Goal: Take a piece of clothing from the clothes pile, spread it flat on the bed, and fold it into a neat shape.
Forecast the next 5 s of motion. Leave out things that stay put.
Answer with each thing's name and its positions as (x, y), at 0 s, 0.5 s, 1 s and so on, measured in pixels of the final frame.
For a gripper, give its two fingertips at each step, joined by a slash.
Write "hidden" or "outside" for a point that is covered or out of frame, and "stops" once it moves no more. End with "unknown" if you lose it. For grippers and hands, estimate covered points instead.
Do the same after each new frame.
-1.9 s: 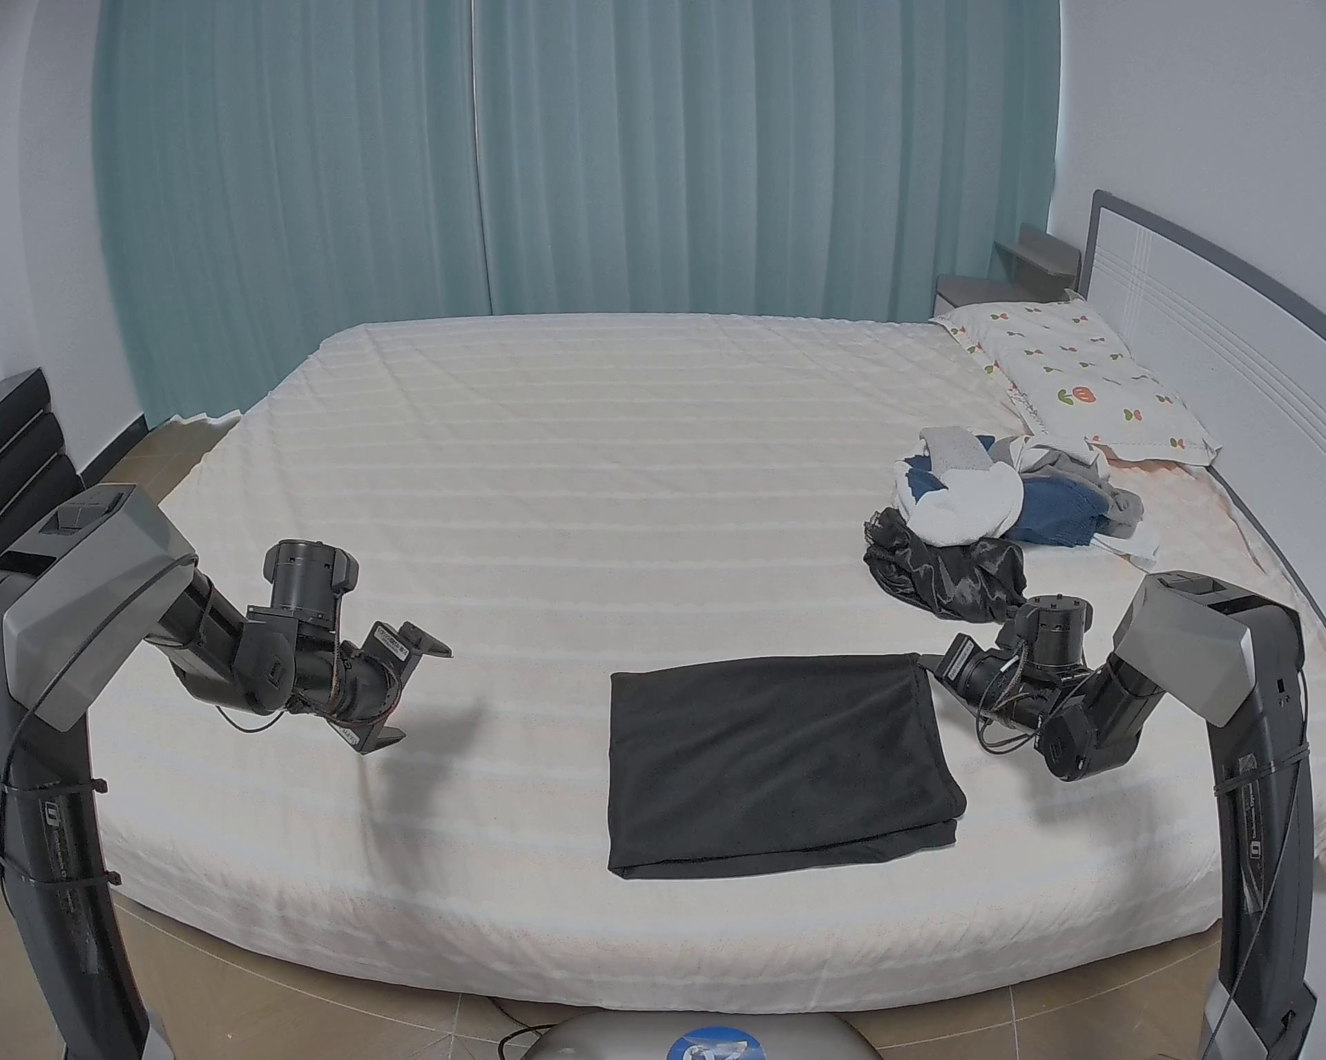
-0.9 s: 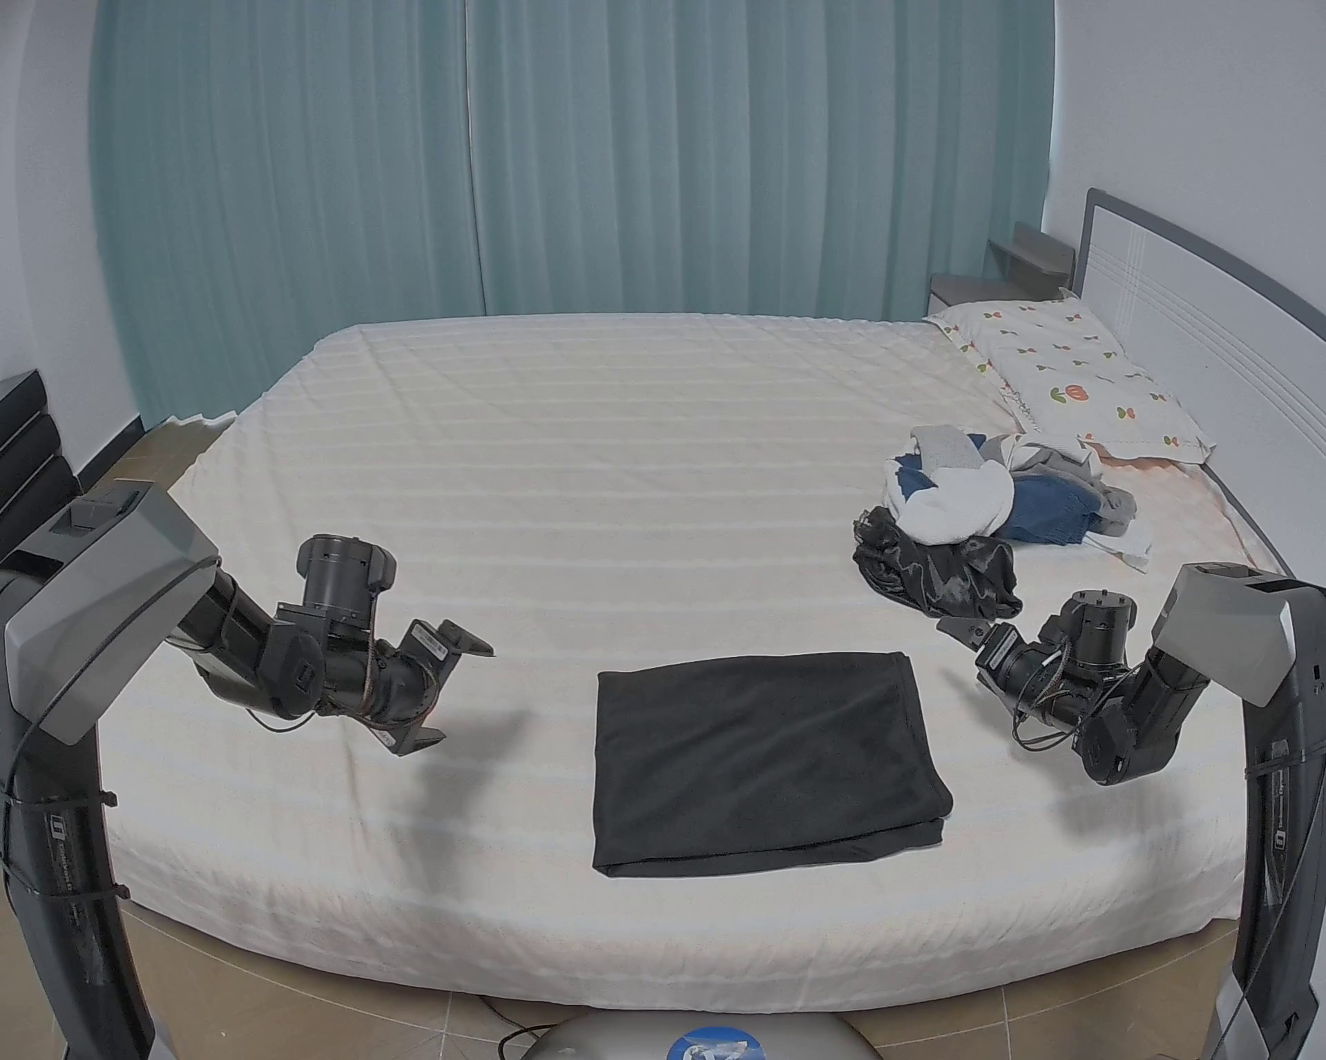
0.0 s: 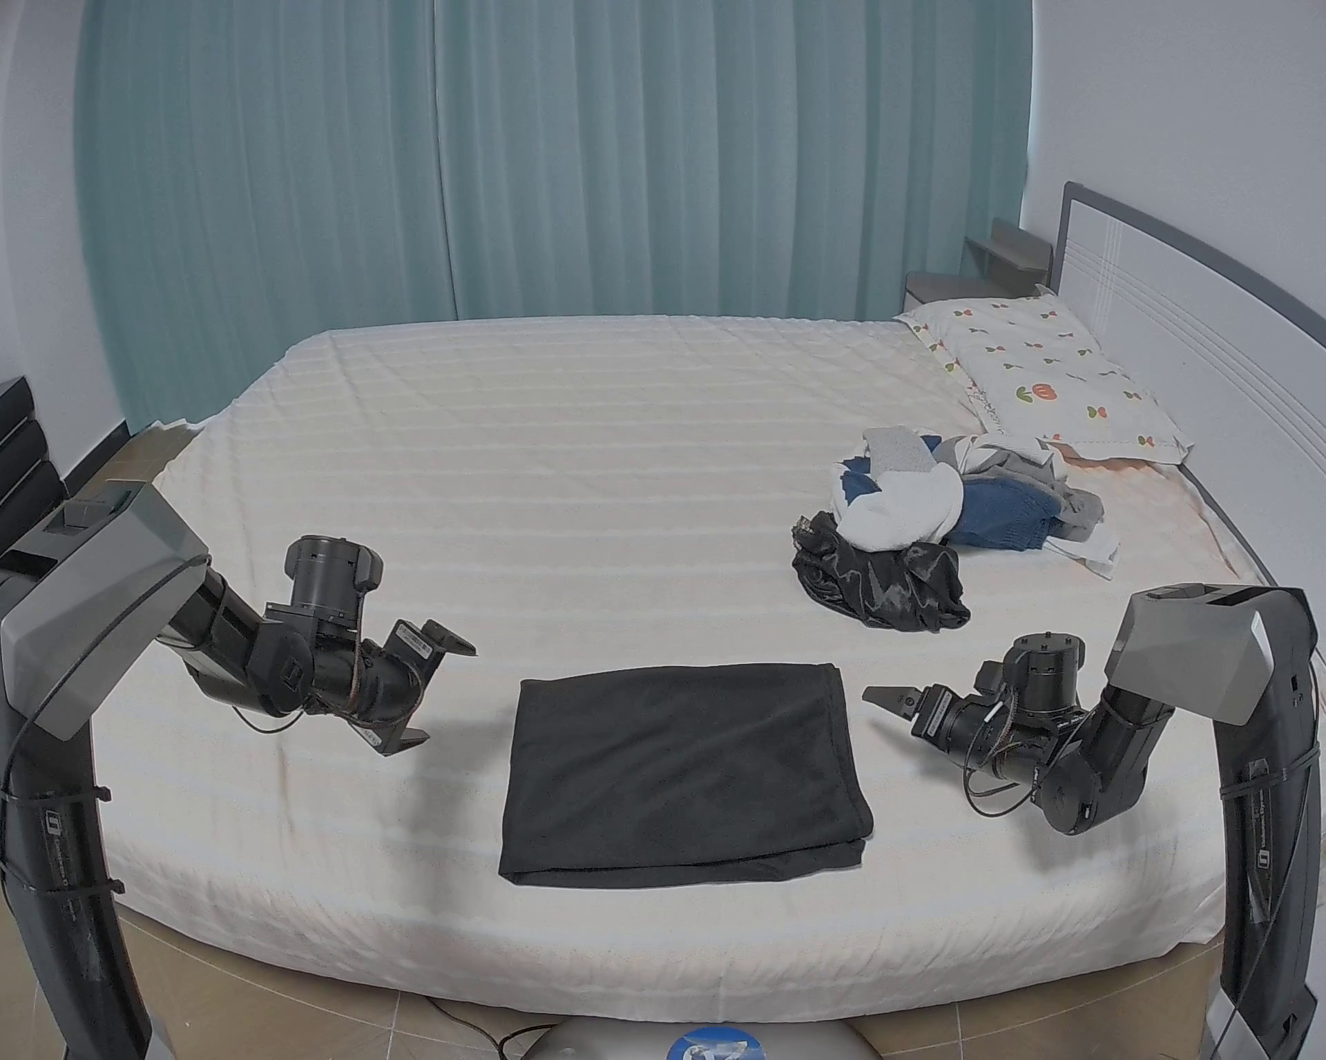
black folded garment: (686, 774) (747, 776) (776, 783) (779, 787) (779, 787) (787, 787) (799, 785) (810, 785) (819, 788) (820, 790) (802, 800)
robot's right gripper: (868, 686)/(919, 721) (838, 711)/(892, 736) (869, 715)/(925, 732) (865, 741)/(920, 750) (842, 759)/(879, 762) (876, 750)/(881, 751) (895, 749)/(900, 751) (907, 747)/(912, 748) (916, 745)/(921, 746) (918, 747)/(923, 748) (893, 741)/(939, 755)

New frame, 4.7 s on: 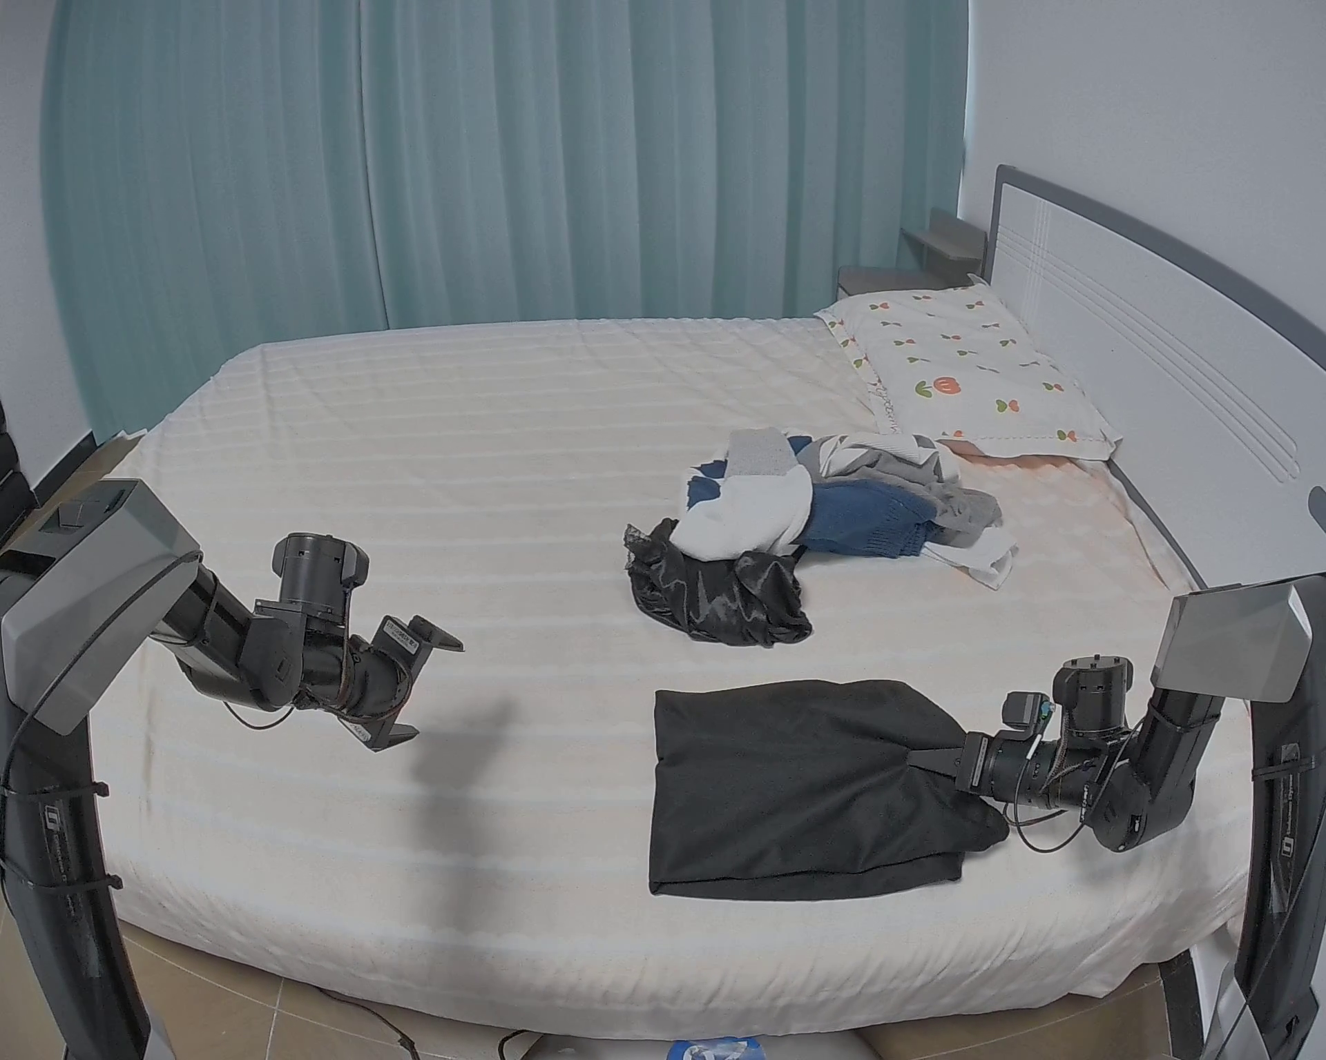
black folded garment: (818, 791) (791, 805) (791, 805) (794, 802) (796, 801) (794, 791) (789, 749) stops
robot's right gripper: (914, 749)/(921, 751) (901, 727)/(946, 745) (893, 700)/(921, 725) (918, 698)/(921, 701) (914, 688)/(949, 711) (938, 722)/(986, 742) (923, 750)/(972, 769) (945, 783)/(947, 784) (949, 785)/(967, 788) (930, 699)/(979, 728) (889, 646)/(932, 689)

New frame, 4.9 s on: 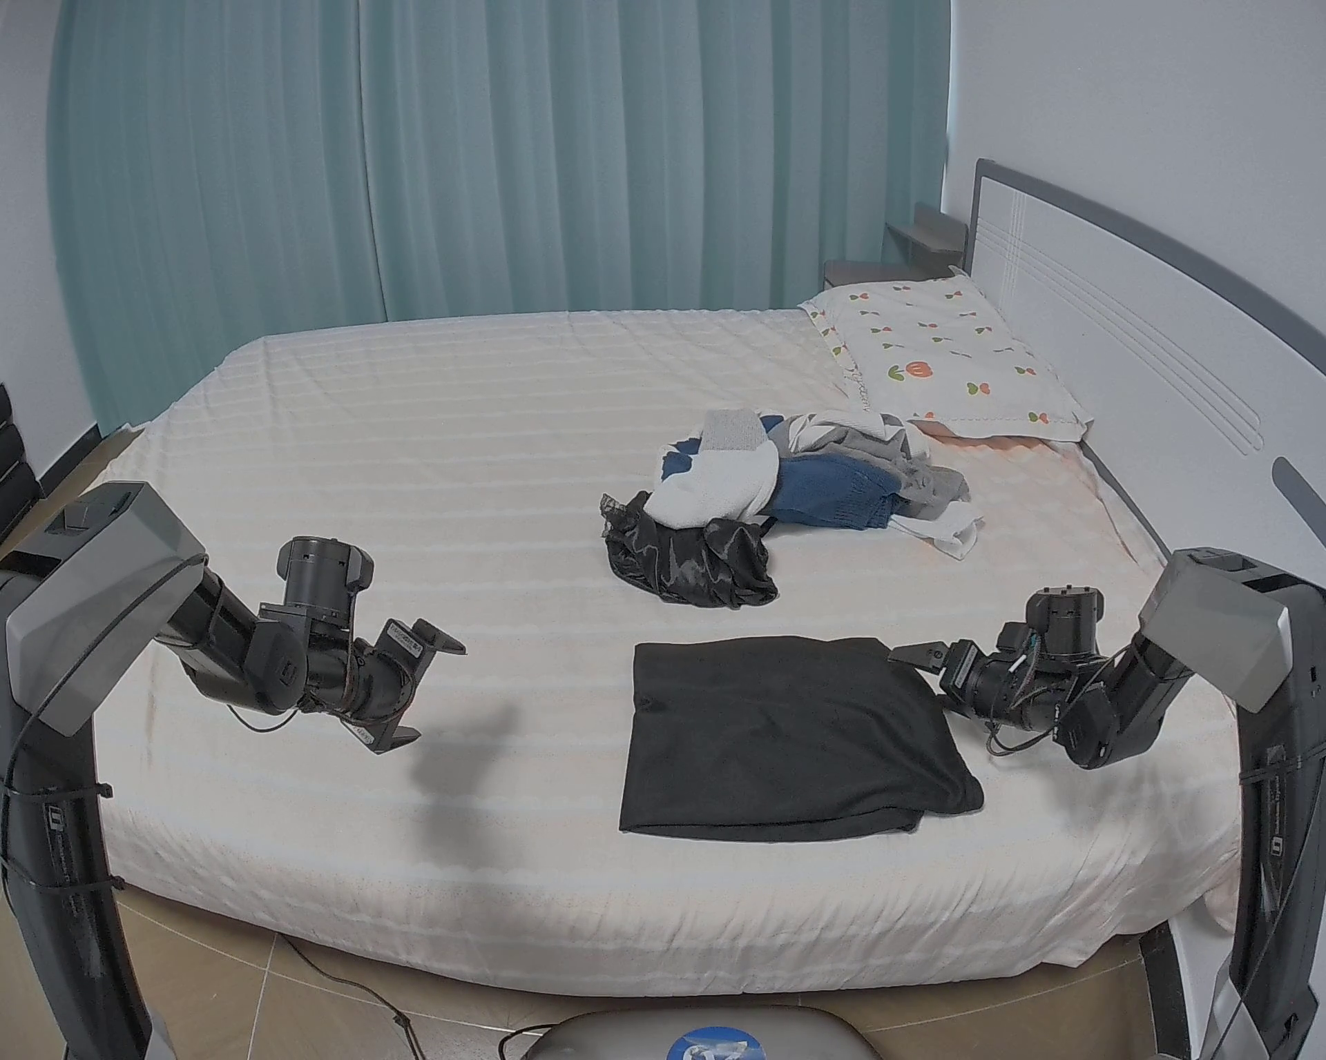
robot's left gripper: (421, 730)/(464, 651) (419, 730)/(462, 651) (421, 732)/(464, 653) (421, 732)/(464, 653) (421, 732)/(464, 653) (421, 732)/(464, 653) (411, 715)/(457, 635) (312, 606)/(364, 512) (129, 572)/(193, 485) outside/(31, 596) outside
robot's right gripper: (894, 648)/(938, 690) (907, 659)/(911, 662) (919, 647)/(922, 650) (910, 621)/(951, 659) (854, 620)/(901, 653) (880, 605)/(923, 639) (928, 561)/(980, 594) (1010, 479)/(1064, 520) (1129, 486)/(1184, 521) (1269, 737)/(1311, 713) (1275, 895)/outside

